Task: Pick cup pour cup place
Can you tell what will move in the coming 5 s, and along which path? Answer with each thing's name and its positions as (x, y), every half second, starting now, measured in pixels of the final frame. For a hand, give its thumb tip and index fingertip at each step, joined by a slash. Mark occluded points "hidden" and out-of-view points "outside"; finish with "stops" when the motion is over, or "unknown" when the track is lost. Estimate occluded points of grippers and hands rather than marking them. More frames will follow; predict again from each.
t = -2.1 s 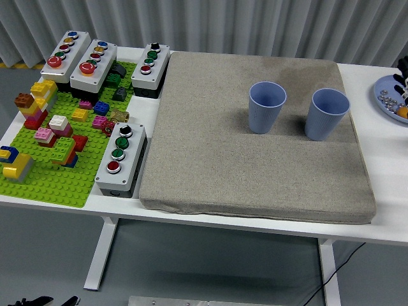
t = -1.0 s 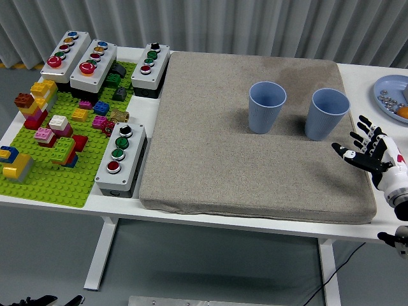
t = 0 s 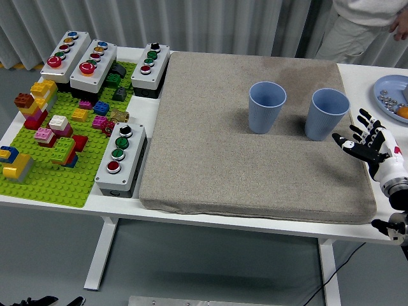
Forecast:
right robot hand: (333, 135)/(360, 110) (328, 136)/(353, 112) (325, 133)/(351, 110) (323, 132)/(350, 109) (320, 130)/(348, 109) (316, 127)/(346, 108) (313, 124)/(345, 106) (311, 120)/(342, 104) (310, 119)/(341, 103) (310, 118)/(340, 102) (309, 117)/(337, 101)
left robot hand: (82, 298)/(57, 298) (83, 296)/(58, 297) (83, 295)/(58, 296) (84, 294)/(58, 295) (84, 295)/(58, 295) (84, 294)/(58, 295) (85, 292)/(59, 293) stops
human hand on the right: (390, 31)/(395, 40) (323, 32)/(326, 38) (290, 7)/(294, 11) outside outside outside outside outside outside outside outside

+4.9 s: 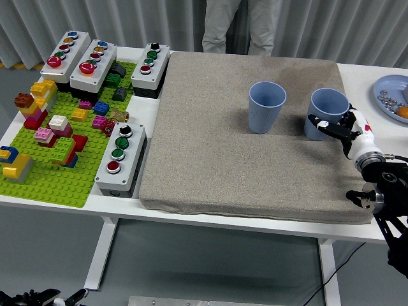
blue plastic cup: (326, 113) (324, 113) (323, 105) (320, 91) (311, 83) (308, 75) (304, 69) (298, 68) (295, 65) (290, 68) (291, 67)
right robot hand: (310, 117)/(338, 101) (307, 117)/(332, 100) (307, 113)/(330, 90) (304, 104)/(326, 75) (296, 99)/(316, 67) (293, 92)/(312, 59) (291, 89)/(308, 52) (286, 89)/(300, 48) (285, 87)/(293, 45) (282, 90)/(286, 46) (284, 89)/(286, 45)
left robot hand: (85, 291)/(60, 291) (85, 290)/(60, 290) (84, 289)/(59, 290) (81, 290)/(57, 291) (81, 290)/(56, 291) (81, 288)/(56, 289) (81, 286)/(56, 288) stops

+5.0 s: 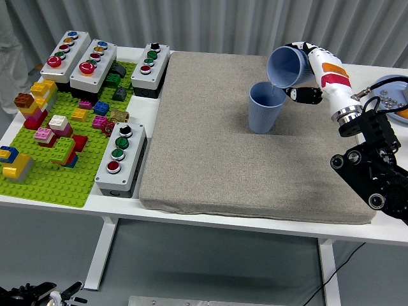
human hand on the left: outside outside outside (53, 16)/(52, 21) (65, 19)/(64, 25) (71, 23)/(70, 28) stops

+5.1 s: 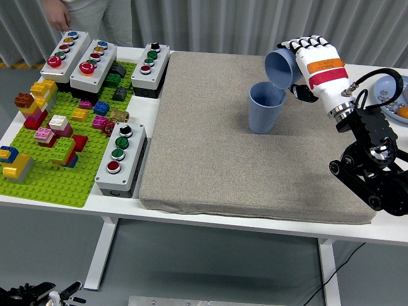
blue plastic cup: (290, 66) (294, 65) (307, 73) (322, 86) (324, 100) (320, 109) stops
right robot hand: (290, 87)/(277, 45) (291, 87)/(282, 43) (295, 91)/(310, 55) (305, 92)/(330, 73) (307, 104)/(333, 87) (303, 113)/(327, 96) (302, 114)/(326, 94) (302, 115)/(326, 94) (305, 123)/(334, 100) (326, 138)/(349, 109) (348, 120)/(376, 88)
left robot hand: (79, 283)/(54, 285) (79, 285)/(54, 287) (80, 286)/(55, 287) (81, 288)/(56, 289) (82, 290)/(57, 291) (82, 292)/(57, 293) (82, 292)/(57, 293) (82, 291)/(57, 292) (81, 293)/(56, 294) (78, 297)/(53, 298) (77, 295)/(53, 296)
human hand on the left: (70, 25)/(68, 31) (70, 25)/(68, 31) (69, 27)/(65, 33) (70, 33)/(66, 40) (110, 30)/(106, 36) (195, 17)/(192, 23) (254, 24)/(249, 30) (332, 29)/(326, 36) (407, 8)/(402, 15) outside outside

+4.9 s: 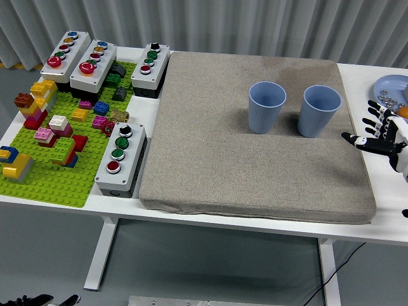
right robot hand: (342, 135)/(368, 102) (370, 64)/(404, 33) (397, 28)/(407, 10) (407, 16)/(407, 3) (406, 18)/(407, 4) (404, 19)/(407, 5) (399, 19)/(403, 5) (396, 20)/(400, 6) (400, 19)/(404, 5) stops

